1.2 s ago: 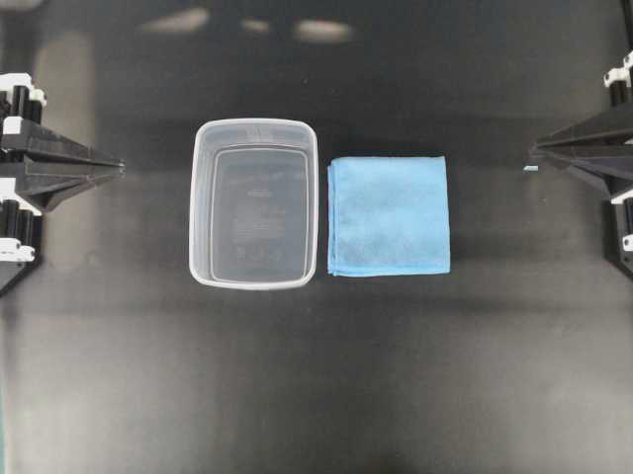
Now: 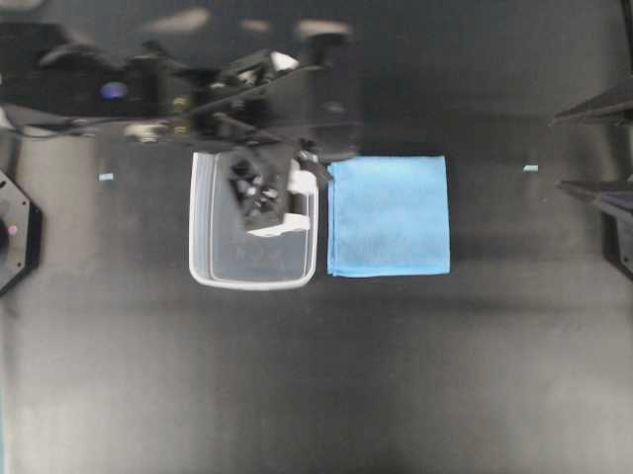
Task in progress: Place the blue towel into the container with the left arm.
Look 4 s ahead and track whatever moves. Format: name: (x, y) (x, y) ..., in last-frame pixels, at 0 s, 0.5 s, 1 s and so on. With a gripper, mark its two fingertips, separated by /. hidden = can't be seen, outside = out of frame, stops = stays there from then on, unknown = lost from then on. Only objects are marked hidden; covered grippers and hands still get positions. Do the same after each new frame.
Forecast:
blue towel: (389, 216) (389, 216) (389, 216) (390, 218) (372, 197) (307, 178) (257, 176) (259, 193) (258, 214)
robot's left gripper: (328, 150)/(330, 177) (392, 152)/(393, 220) (394, 184)/(392, 245) (390, 217)/(389, 238) (409, 190)/(409, 201) (287, 156)/(286, 168) (252, 162)/(252, 172) (255, 166)/(255, 179) (255, 137)/(257, 206)
robot's right gripper: (569, 195)/(559, 112) (582, 189)/(572, 104) (617, 181)/(606, 92) (620, 181)/(608, 92) (618, 184)/(606, 97) stops

